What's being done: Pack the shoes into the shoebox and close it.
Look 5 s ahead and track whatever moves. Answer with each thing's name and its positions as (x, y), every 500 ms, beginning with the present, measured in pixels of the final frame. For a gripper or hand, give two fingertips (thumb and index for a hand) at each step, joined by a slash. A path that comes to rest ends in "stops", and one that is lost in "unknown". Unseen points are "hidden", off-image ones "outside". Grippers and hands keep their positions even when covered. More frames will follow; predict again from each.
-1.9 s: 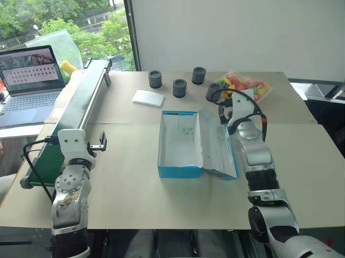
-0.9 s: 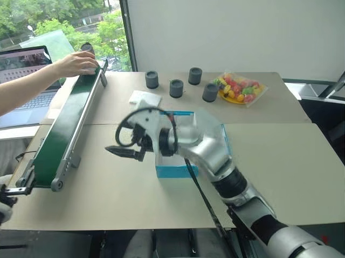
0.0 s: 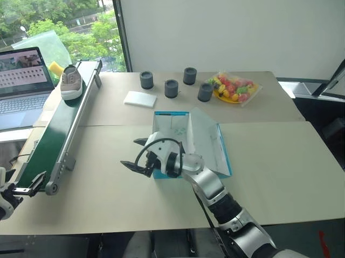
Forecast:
grey sneaker with white sole: (72, 83) (64, 99) (54, 119) (43, 143) (35, 158) (31, 157) (31, 156) (30, 152) (35, 130) (107, 113) (136, 115)
left gripper: (15, 169)/(46, 171) (13, 166)/(46, 167) (15, 172)/(44, 168) (17, 175)/(47, 172) (18, 172)/(47, 172) (25, 169)/(42, 168) (26, 169)/(41, 168) (26, 166)/(39, 164) (32, 148)/(46, 147) (102, 135)/(113, 134) (129, 136)/(139, 136)
right gripper: (120, 161)/(133, 141) (121, 169)/(133, 149) (120, 162)/(133, 143) (120, 160)/(134, 141) (119, 155)/(134, 137) (118, 148)/(133, 130) (119, 145)/(135, 127) (119, 144)/(135, 127) (120, 141)/(136, 126) (130, 125)/(139, 125) (135, 105)/(142, 111)

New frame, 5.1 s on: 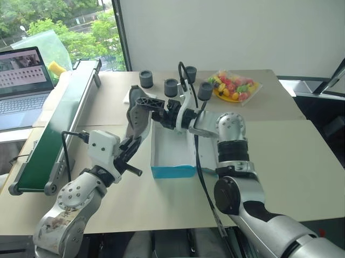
blue shoebox: (190, 144) (190, 144) (190, 144) (190, 144) (197, 148) (201, 149) (202, 148) (196, 142) (178, 147) (171, 147) (168, 149)
grey sneaker with white sole: (139, 116) (139, 115) (139, 114) (157, 111) (171, 128) (177, 113) (199, 138) (197, 138) (176, 139) (168, 140) (159, 134)
left gripper: (132, 137)/(141, 137) (133, 134)/(143, 137) (134, 132)/(144, 137) (128, 127)/(148, 138) (99, 138)/(116, 160) (122, 147)/(136, 170) (127, 143)/(142, 167) (129, 143)/(143, 167) (128, 143)/(143, 167) (127, 142)/(142, 166) (125, 142)/(141, 166)
right gripper: (136, 101)/(142, 108) (137, 104)/(142, 109) (139, 108)/(142, 111) (160, 104)/(161, 109) (172, 119)/(174, 122) (177, 103)/(178, 106) (198, 128)/(199, 131) (196, 129)/(197, 132) (174, 129)/(176, 132) (165, 131)/(167, 133) (155, 125)/(157, 128)

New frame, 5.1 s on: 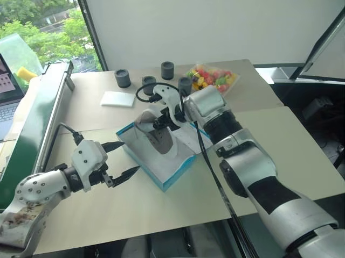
blue shoebox: (167, 149) (170, 148) (172, 145) (174, 143) (175, 142) stops
grey sneaker with white sole: (157, 133) (160, 137) (167, 146) stops
grey sneaker with white sole: hidden hidden hidden hidden hidden (67, 69) (62, 80) (56, 93) (48, 112) (39, 132) (29, 149)
left gripper: (125, 142)/(140, 166) (124, 142)/(140, 165) (123, 142)/(139, 165) (89, 146)/(110, 161) (48, 151)/(75, 156) (15, 155)/(46, 152) (14, 159)/(46, 155) (13, 164)/(46, 159) (11, 172)/(43, 166) (14, 175)/(45, 172) (14, 168)/(42, 166)
right gripper: (153, 124)/(155, 127) (156, 129)/(158, 132) (161, 138)/(163, 140) (155, 139)/(161, 141) (151, 141)/(158, 141) (146, 144)/(155, 142) (142, 151)/(152, 143) (140, 160)/(148, 145) (141, 175)/(147, 151) (138, 174)/(146, 150) (138, 169)/(146, 146)
human hand: outside outside outside outside outside (63, 59)/(71, 63) outside outside (6, 134)/(11, 137) (8, 131)/(20, 127) (5, 128)/(24, 124)

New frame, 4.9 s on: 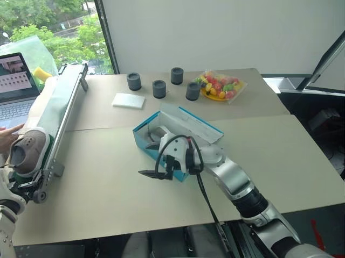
grey sneaker with white sole: (30, 152) (26, 138) (67, 116) (102, 111) (126, 109) (139, 113) (145, 112) (152, 109) (163, 95) (173, 98) (170, 123)
left gripper: (13, 172)/(42, 170) (18, 154)/(42, 152) (64, 129)/(81, 126) (96, 128)/(114, 125) (121, 127)/(138, 123) (136, 129)/(150, 128) (142, 129)/(154, 129) (145, 130)/(158, 132) (144, 133)/(164, 144) (130, 152)/(149, 169) (128, 159)/(146, 179)
right gripper: (138, 171)/(146, 147) (137, 160)/(147, 140) (134, 138)/(149, 128) (137, 126)/(150, 128) (143, 116)/(153, 127) (145, 111)/(151, 121) (142, 115)/(146, 121) (142, 113)/(145, 117) (152, 94)/(154, 99) (166, 103)/(168, 107) (167, 130)/(170, 132)
human hand: (5, 128)/(24, 124) outside (8, 120)/(18, 113) (4, 122)/(15, 118) (3, 122)/(16, 121) (3, 123)/(16, 123) (3, 124)/(15, 124) (3, 124)/(14, 125) (6, 126)/(14, 126) (3, 125)/(14, 127) (3, 125)/(17, 127)

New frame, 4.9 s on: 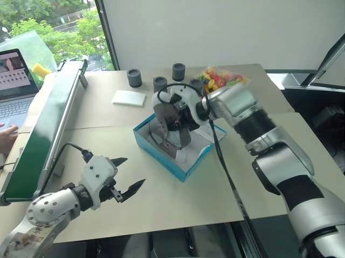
grey sneaker with white sole: (167, 144) (167, 144) (167, 144) (168, 145) (174, 142) (174, 143) (173, 140) (172, 137) stops
grey sneaker with white sole: (171, 119) (166, 137) (166, 136) (163, 149) (173, 145) (173, 150) (173, 148) (169, 143) stops
left gripper: (128, 159)/(146, 179) (129, 160)/(148, 180) (131, 159)/(150, 178) (133, 159)/(151, 179) (134, 158)/(152, 178) (135, 158)/(153, 177) (135, 158)/(154, 178) (137, 155)/(155, 175) (136, 154)/(154, 174) (134, 154)/(152, 173) (133, 153)/(151, 173)
right gripper: (168, 127)/(171, 129) (165, 141)/(168, 142) (165, 140)/(169, 142) (161, 154)/(164, 155) (171, 149)/(175, 151) (169, 154)/(174, 155) (167, 153)/(174, 156) (158, 143)/(166, 144) (153, 116)/(157, 113) (156, 106)/(161, 104) (165, 113)/(169, 111)
human hand: (4, 124)/(17, 126) (2, 128)/(17, 128) (2, 129)/(17, 128) (4, 132)/(19, 131) (5, 134)/(21, 132) (2, 135)/(18, 134) (2, 135)/(17, 134) (2, 133)/(15, 131) (2, 132)/(16, 130) (2, 130)/(17, 129) (4, 129)/(19, 127)

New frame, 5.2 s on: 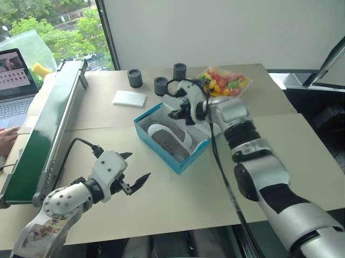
blue shoebox: (177, 134) (175, 134) (174, 134) (174, 134) (174, 134) (180, 134) (176, 132) (172, 127) (165, 127) (160, 137) (158, 141)
grey sneaker with white sole: (174, 136) (172, 136) (171, 136) (170, 137) (171, 137) (177, 137) (173, 135) (169, 130) (162, 126) hidden hidden
grey sneaker with white sole: (169, 143) (167, 143) (166, 144) (165, 145) (166, 145) (172, 145) (169, 143) (166, 139) (158, 134) hidden hidden
left gripper: (133, 153)/(151, 173) (132, 153)/(150, 172) (132, 152)/(150, 171) (131, 151)/(149, 171) (133, 145)/(151, 163) (130, 144)/(149, 161) (130, 143)/(149, 160) (130, 141)/(149, 160) (129, 140)/(148, 159) (127, 140)/(146, 158) (124, 140)/(143, 157)
right gripper: (168, 115)/(172, 113) (169, 107)/(174, 105) (167, 104)/(172, 103) (165, 102)/(170, 100) (227, 145)/(233, 142) (201, 146)/(205, 143) (200, 141)/(204, 138) (196, 127)/(200, 124) (191, 118)/(195, 116) (179, 119)/(184, 118) (172, 124)/(178, 124)
human hand: (4, 128)/(19, 127) (3, 130)/(18, 129) (3, 131)/(18, 130) (3, 132)/(18, 131) (5, 132)/(20, 131) (13, 126)/(27, 126) (9, 130)/(24, 129) (7, 130)/(22, 129) (5, 132)/(19, 131) stops

